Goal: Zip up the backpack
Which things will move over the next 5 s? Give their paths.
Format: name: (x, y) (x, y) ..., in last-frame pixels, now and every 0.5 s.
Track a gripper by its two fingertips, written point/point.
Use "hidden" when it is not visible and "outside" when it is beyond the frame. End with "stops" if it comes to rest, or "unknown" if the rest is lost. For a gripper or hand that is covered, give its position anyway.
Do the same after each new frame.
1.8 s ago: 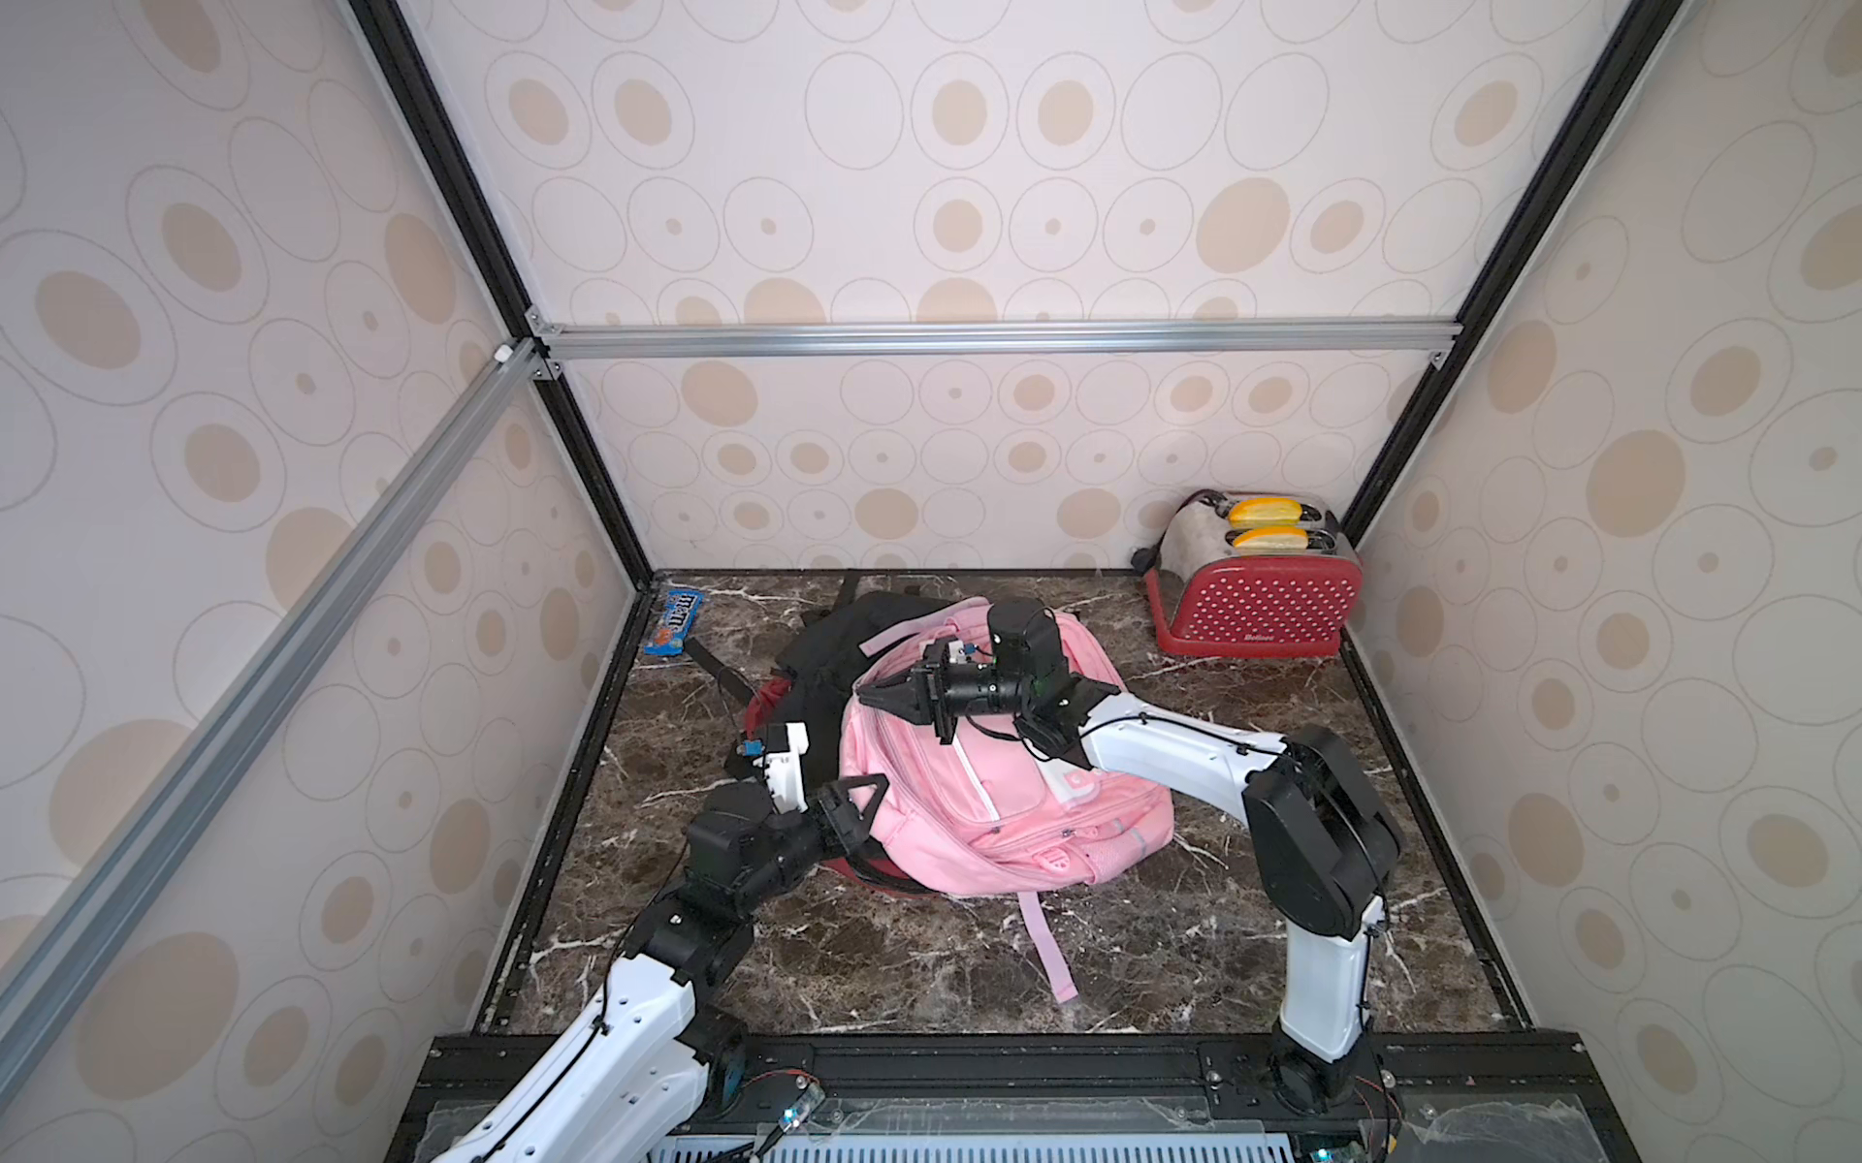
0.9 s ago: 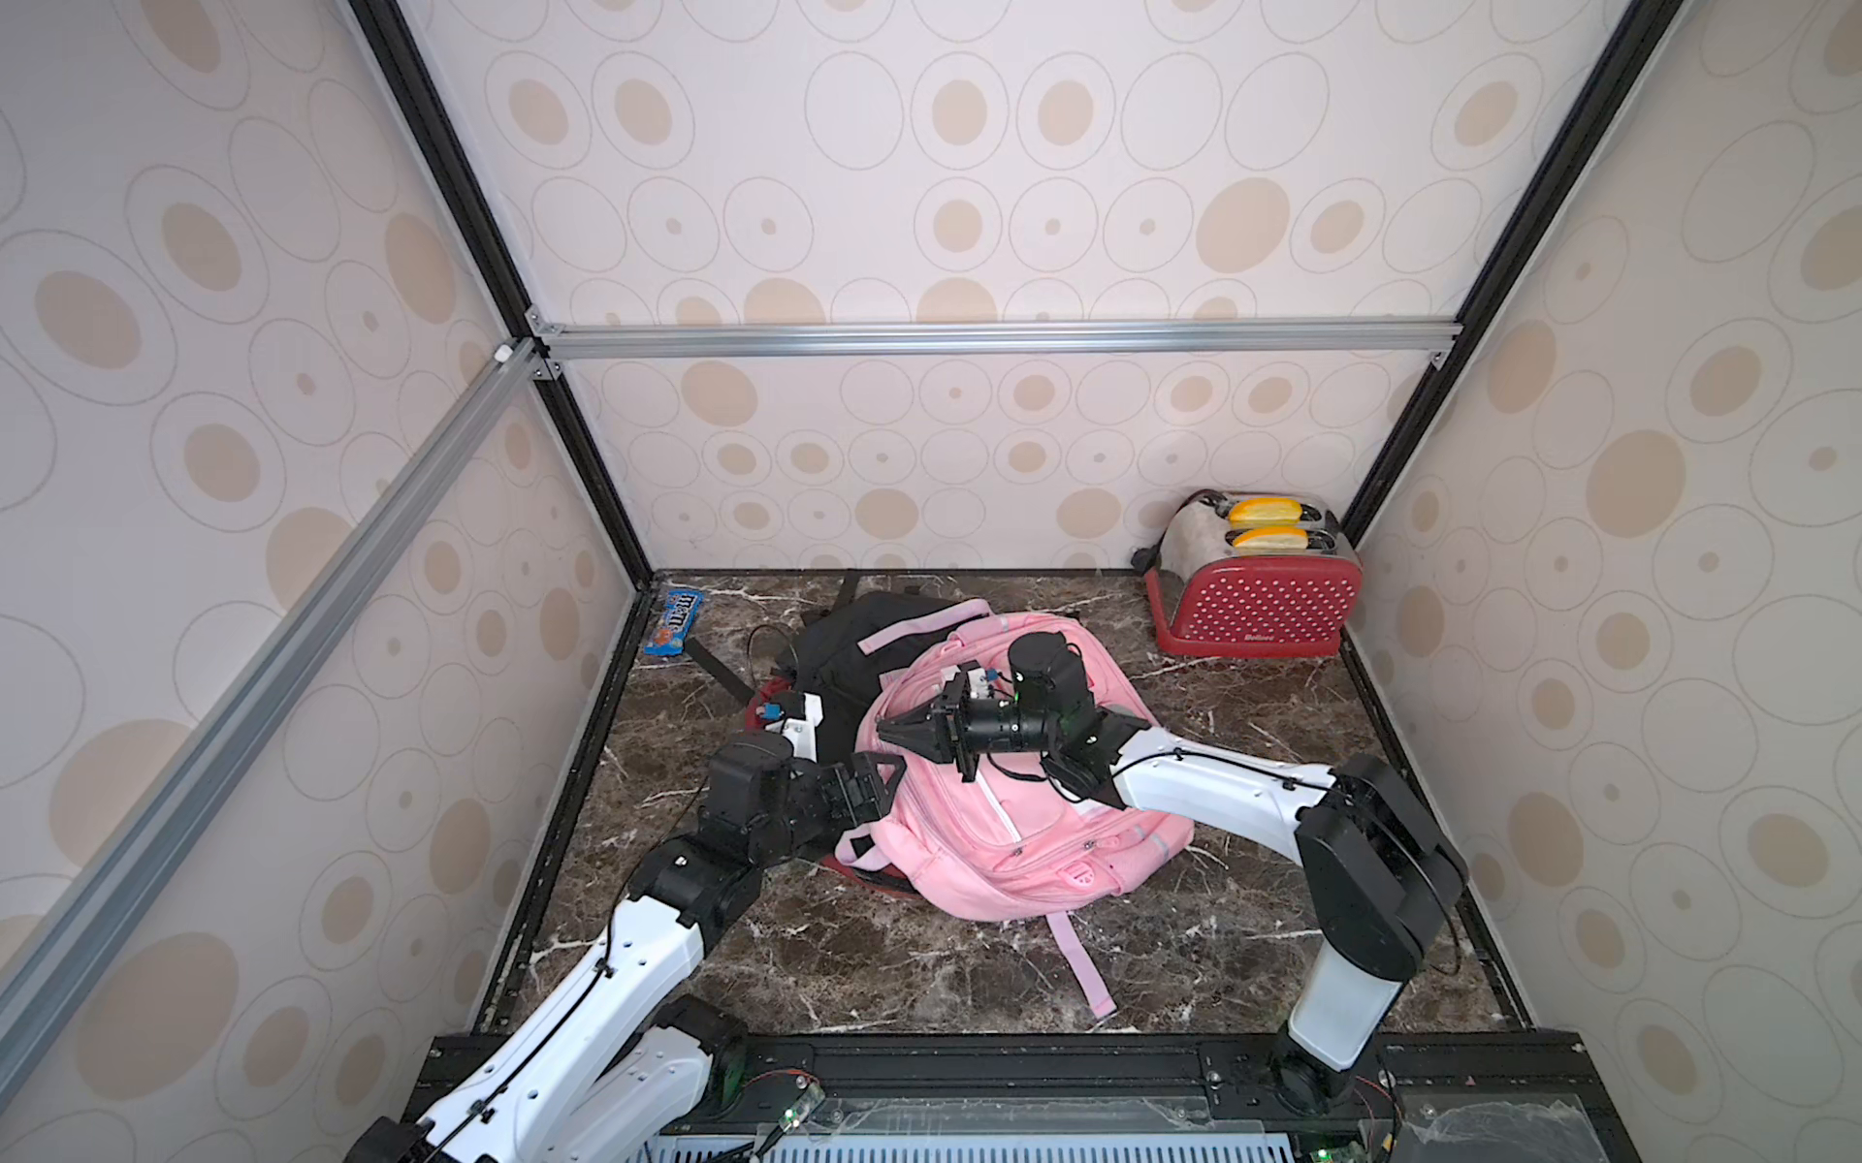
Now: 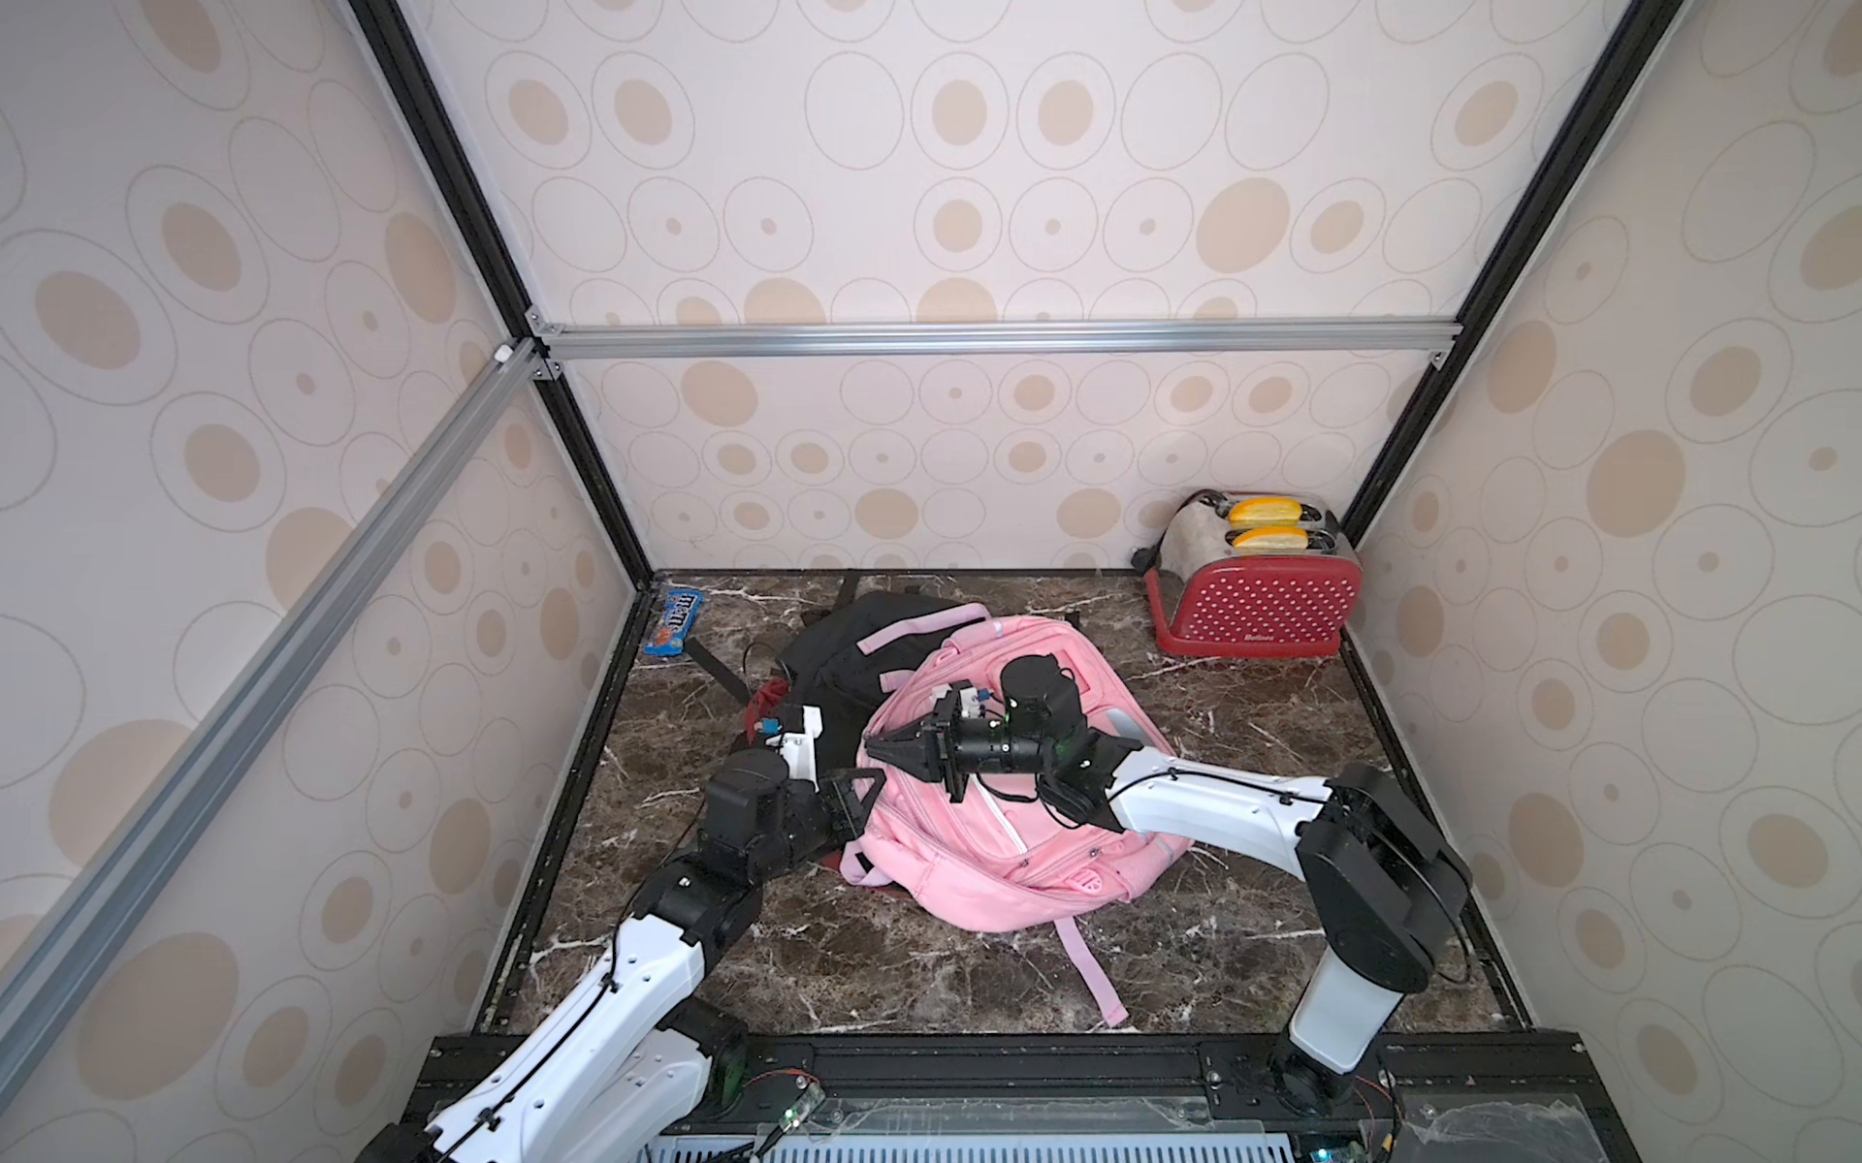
pink backpack: (1018, 773) (1018, 776) (1020, 775) (1021, 773) (1024, 770) (1019, 764) (988, 733) stops
robot's left gripper: (879, 778)/(885, 777) (875, 785)/(880, 783) (870, 785)/(884, 781) (858, 766)/(899, 753) (867, 764)/(908, 750) (886, 759)/(889, 758) (867, 743)/(869, 741) (867, 742)/(870, 741) (868, 750)/(870, 749) (868, 760)/(870, 758) (855, 768)/(880, 756)
robot's right gripper: (871, 747)/(871, 749) (869, 728)/(869, 730) (893, 703)/(893, 704) (900, 689)/(900, 690) (892, 711)/(892, 712) (888, 715)/(888, 717) (839, 694)/(839, 695) (844, 690)/(844, 691) (846, 694)/(846, 696) (854, 688)/(854, 689) (864, 678)/(864, 679)

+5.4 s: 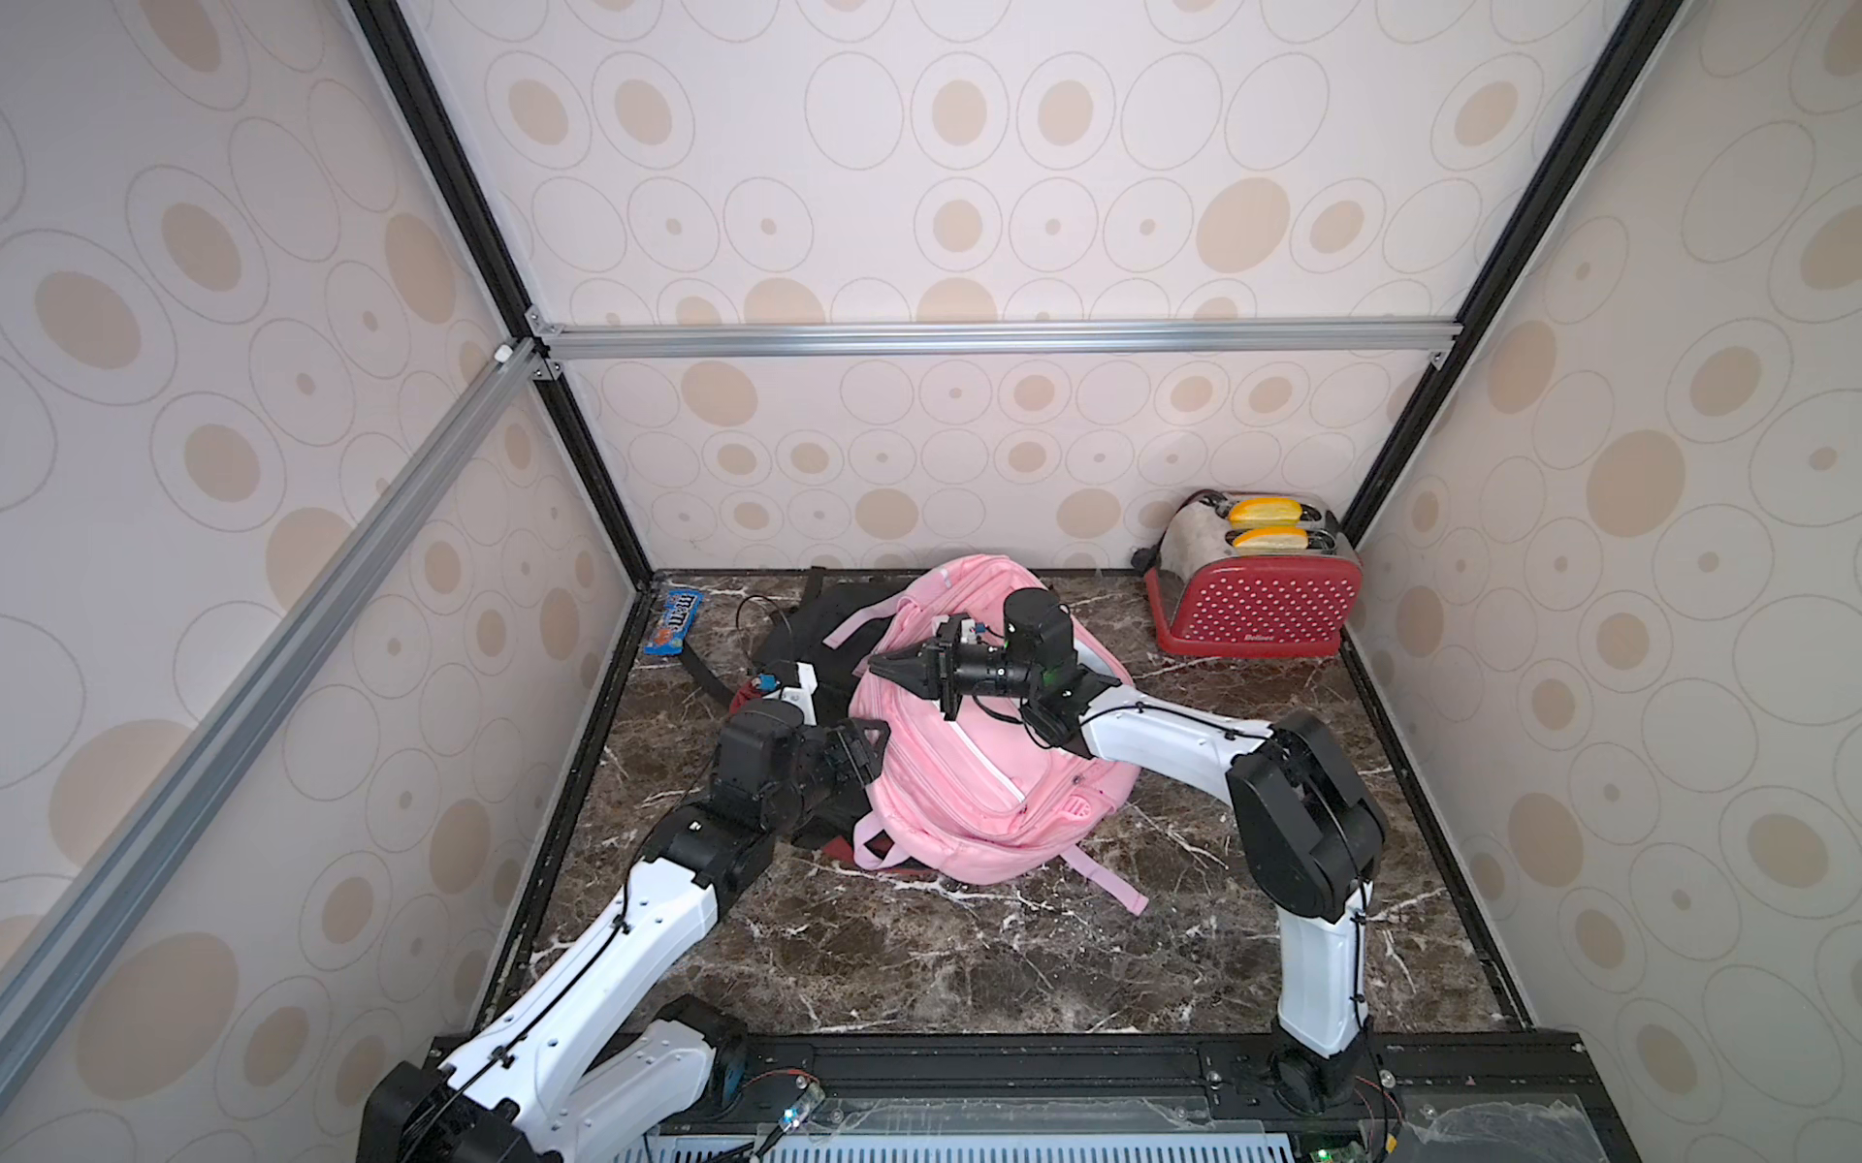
robot's right gripper: (871, 668)/(871, 669) (872, 681)/(872, 683) (868, 685)/(868, 687) (862, 677)/(862, 678) (862, 668)/(862, 670) (856, 646)/(856, 650) (878, 673)/(878, 674) (907, 680)/(916, 688) (967, 692)/(983, 684) (912, 660)/(931, 650) (892, 637)/(911, 633)

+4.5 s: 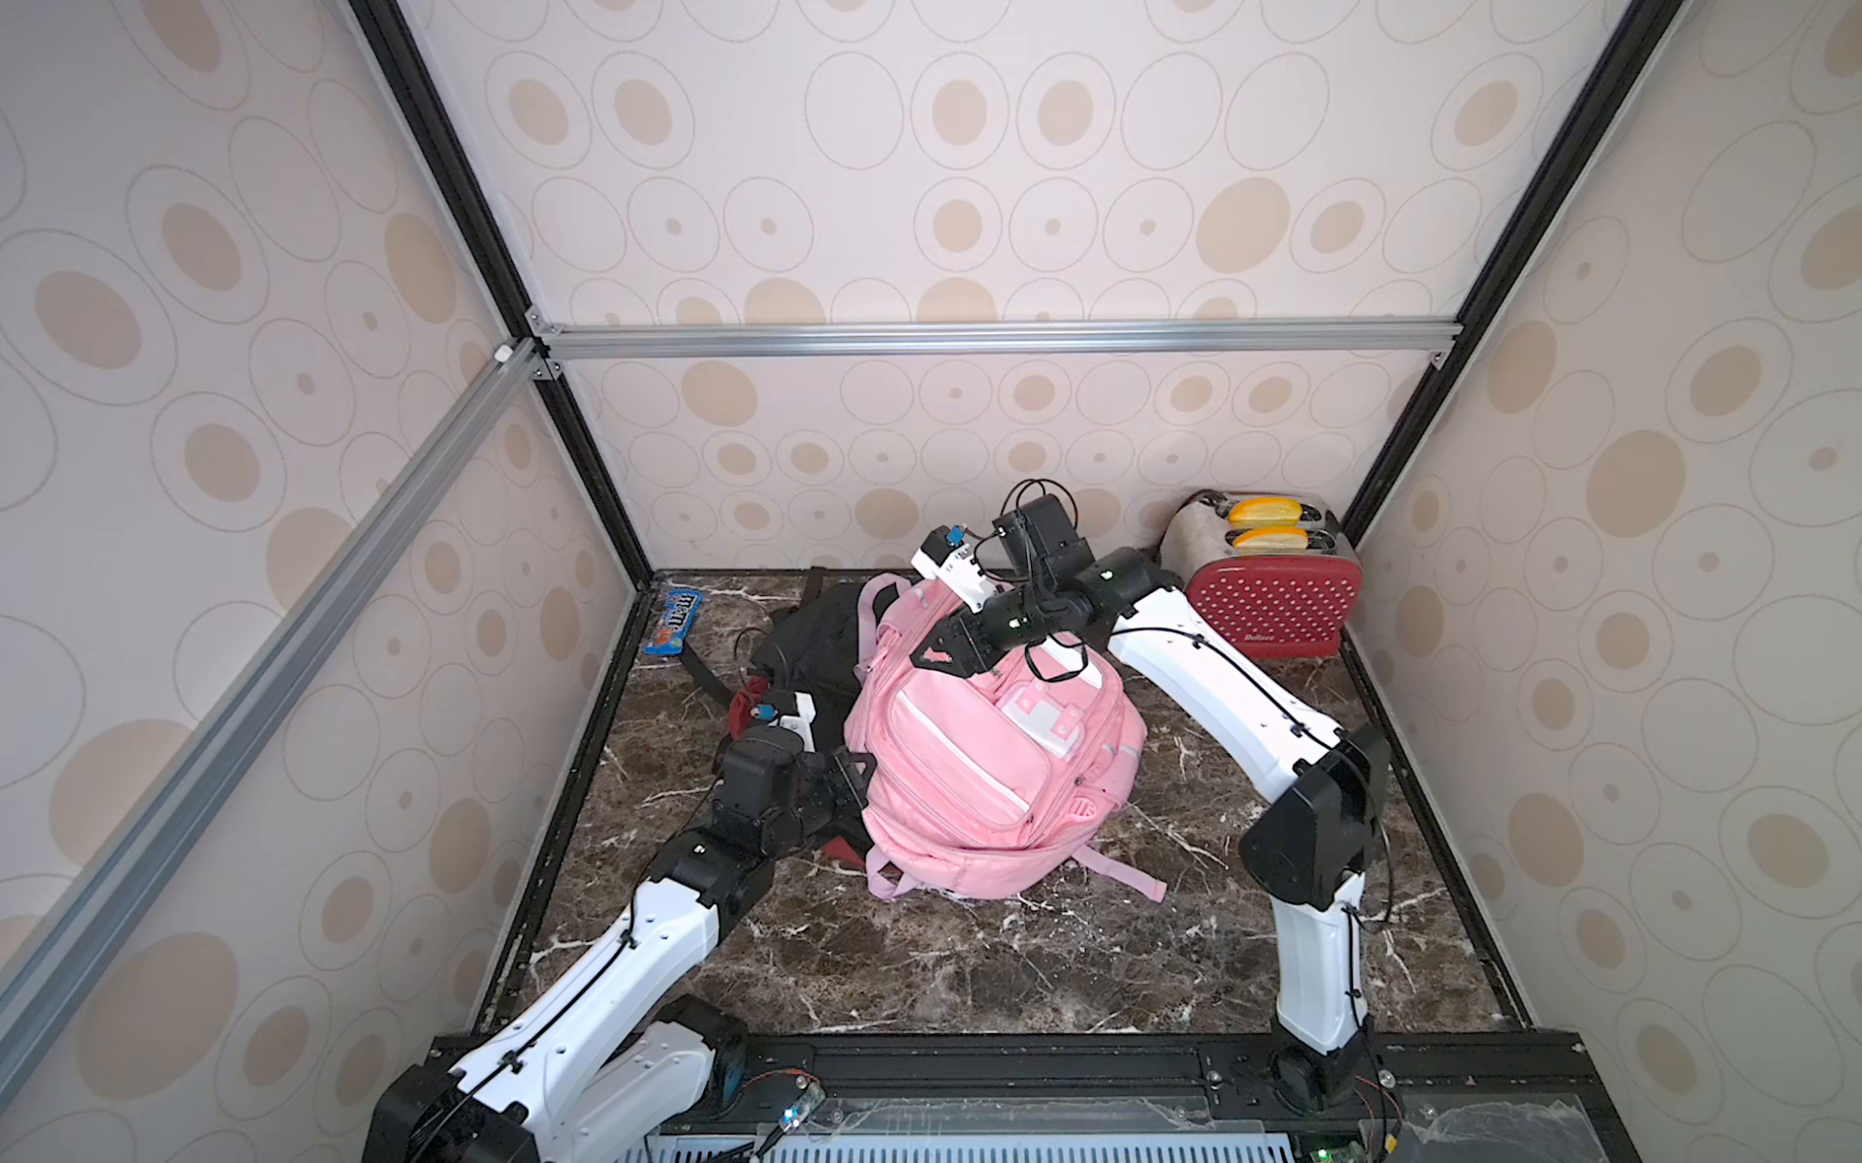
robot's right gripper: (912, 660)/(931, 650) (892, 637)/(911, 633) (887, 650)/(907, 651) (881, 649)/(900, 651) (868, 659)/(887, 661) (870, 666)/(885, 668) (867, 659)/(882, 661) (870, 663)/(872, 663) (873, 667)/(875, 668) (873, 649)/(875, 649) (877, 645)/(879, 645)

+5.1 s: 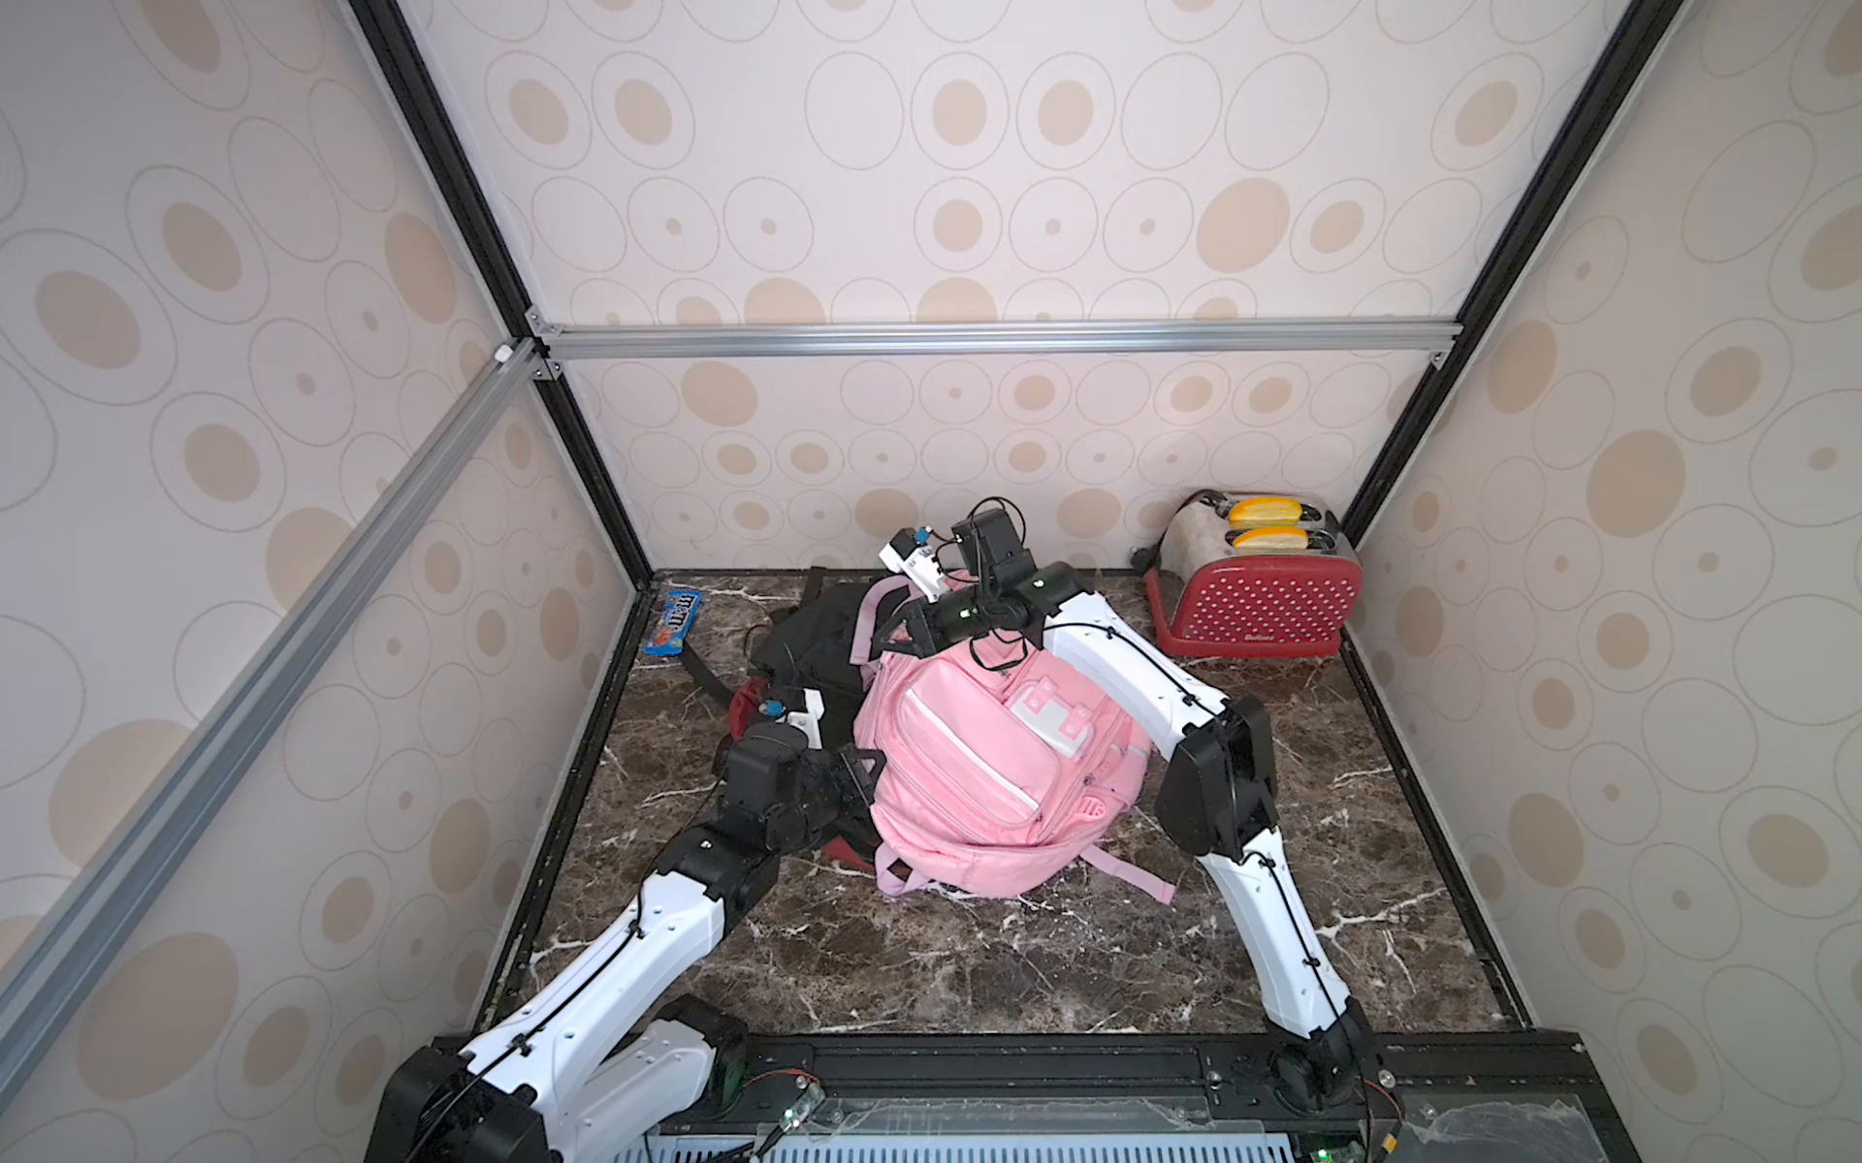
pink backpack: (1001, 733) (1001, 730) (1001, 728) (1004, 730) (1005, 736) (1009, 743) (1017, 754) (1006, 741) (994, 724) (986, 714) (972, 701)
robot's left gripper: (884, 759)/(885, 758) (885, 747)/(886, 747) (886, 745)/(887, 745) (889, 757)/(890, 756) (887, 760)/(888, 759) (888, 761)/(890, 760) (890, 768)/(891, 767) (887, 760)/(888, 760) (882, 757)/(884, 756) (879, 760)/(880, 759) (835, 690)/(837, 689)
robot's right gripper: (878, 642)/(879, 642) (876, 614)/(877, 615) (880, 614)/(881, 614) (879, 635)/(881, 635) (875, 639)/(876, 638) (898, 637)/(900, 638) (923, 646)/(924, 648) (907, 628)/(908, 631) (902, 624)/(904, 626) (898, 538)/(918, 569) (1016, 584)/(1056, 581)

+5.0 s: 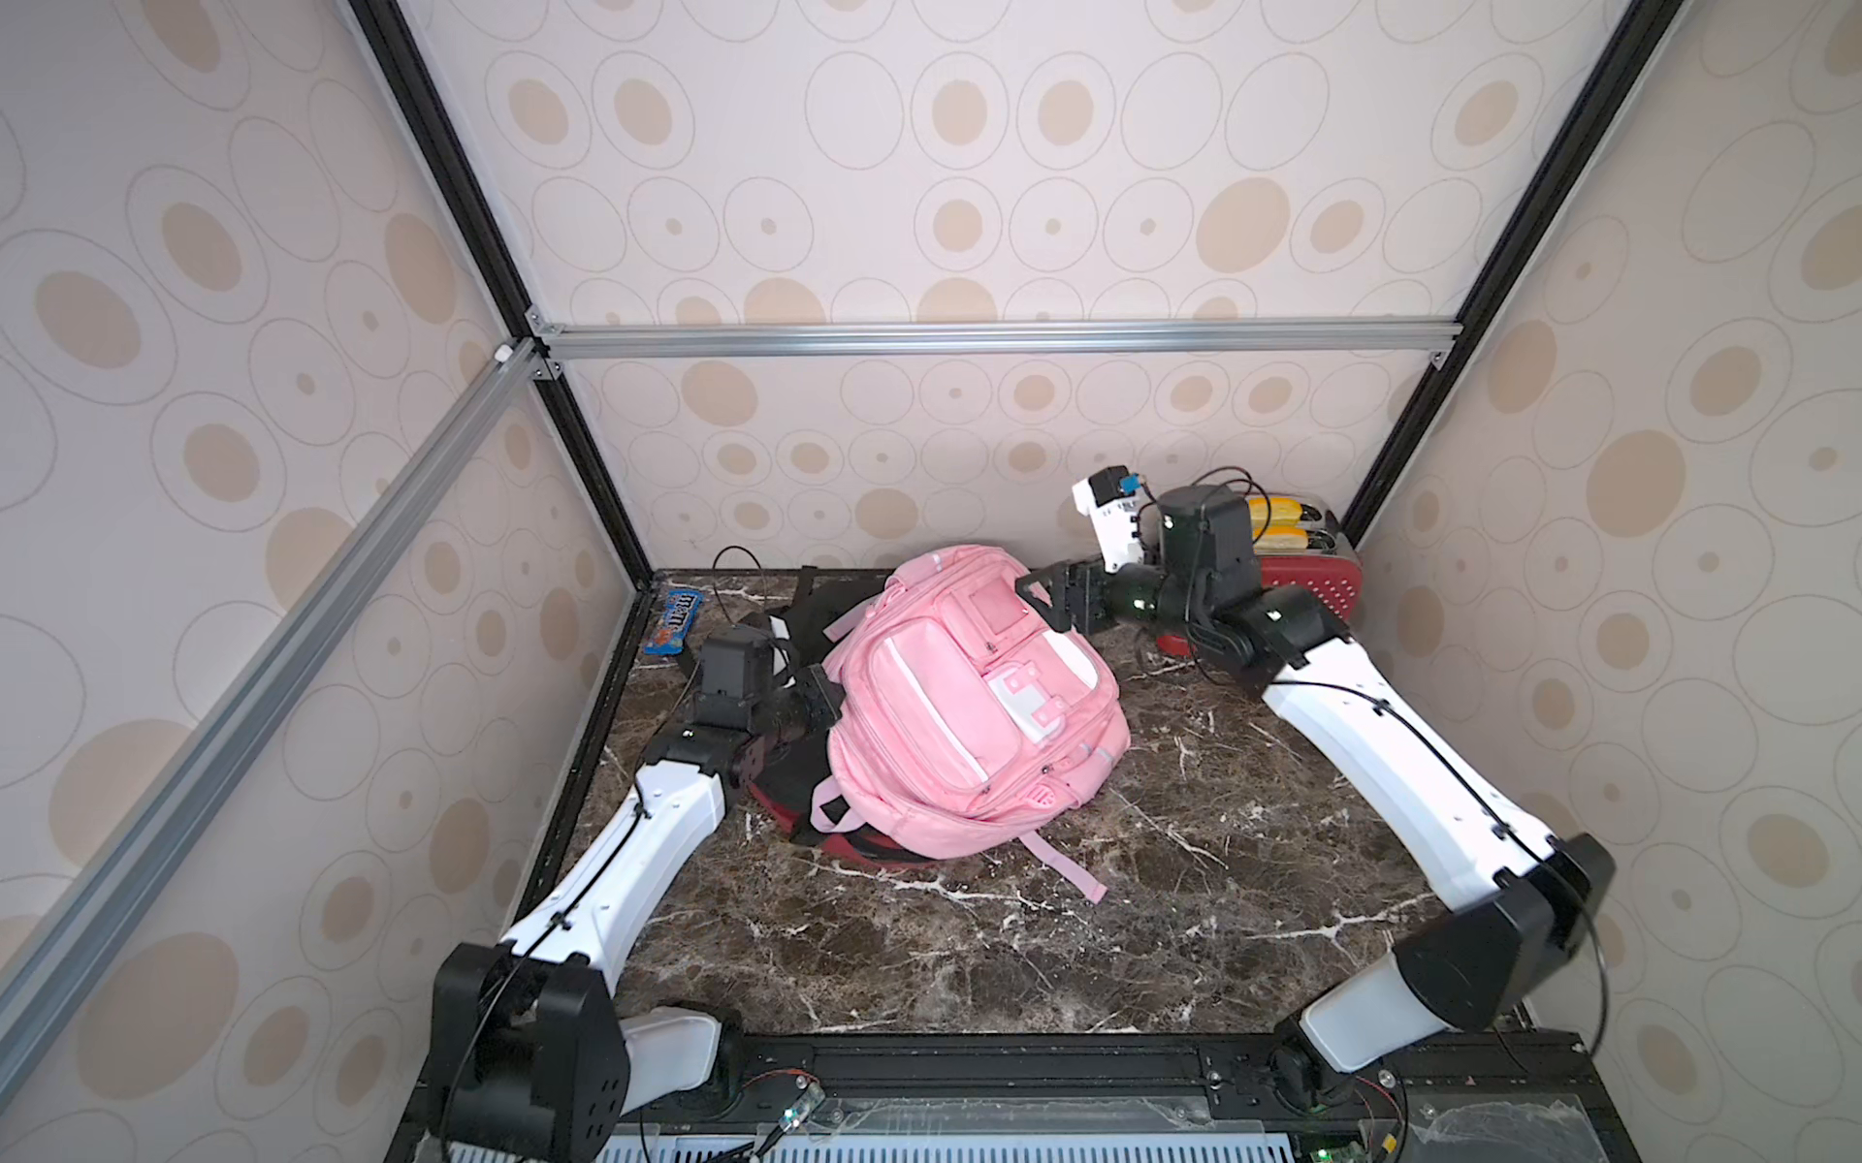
robot's left gripper: (835, 690)/(837, 689) (828, 683)/(830, 682) (874, 697)/(875, 696) (775, 693)/(841, 663) (704, 681)/(787, 675) (730, 714)/(800, 714) (711, 719)/(779, 716) stops
robot's right gripper: (1016, 584)/(1056, 581) (1014, 631)/(1057, 606) (975, 614)/(1009, 578) (1057, 654)/(1126, 622) (1218, 715)/(1302, 695) (1226, 747)/(1302, 748) (1224, 736)/(1296, 740) (1213, 726)/(1283, 725) stops

